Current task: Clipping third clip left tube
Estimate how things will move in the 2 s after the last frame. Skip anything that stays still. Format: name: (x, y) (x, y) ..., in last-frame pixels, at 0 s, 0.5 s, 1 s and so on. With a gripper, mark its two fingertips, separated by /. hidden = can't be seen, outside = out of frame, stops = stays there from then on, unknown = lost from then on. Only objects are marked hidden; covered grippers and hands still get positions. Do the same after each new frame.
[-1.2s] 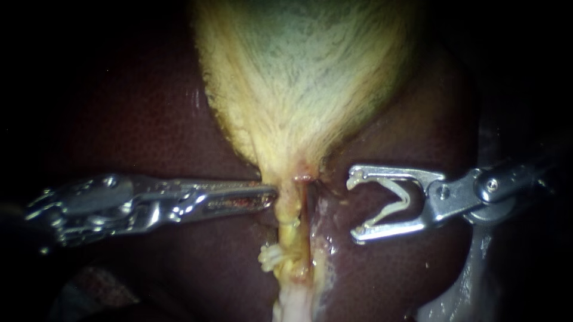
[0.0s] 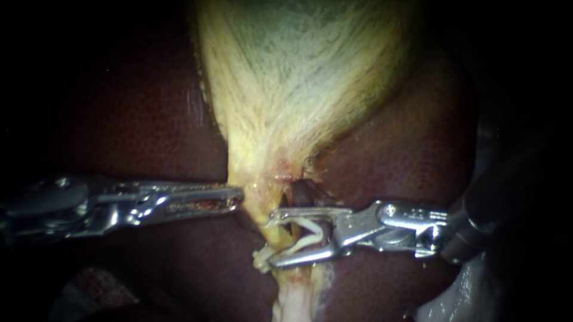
white surgical clip: (298, 237) (284, 250) (270, 264) (262, 253) (260, 231)
left gripper: (243, 191)/(239, 205) (246, 193)/(243, 206) (250, 194)/(246, 207) stops
right gripper: (271, 214)/(269, 263) (261, 226)/(256, 276) (251, 238)/(243, 289) (238, 235)/(233, 271) (233, 224)/(228, 236)

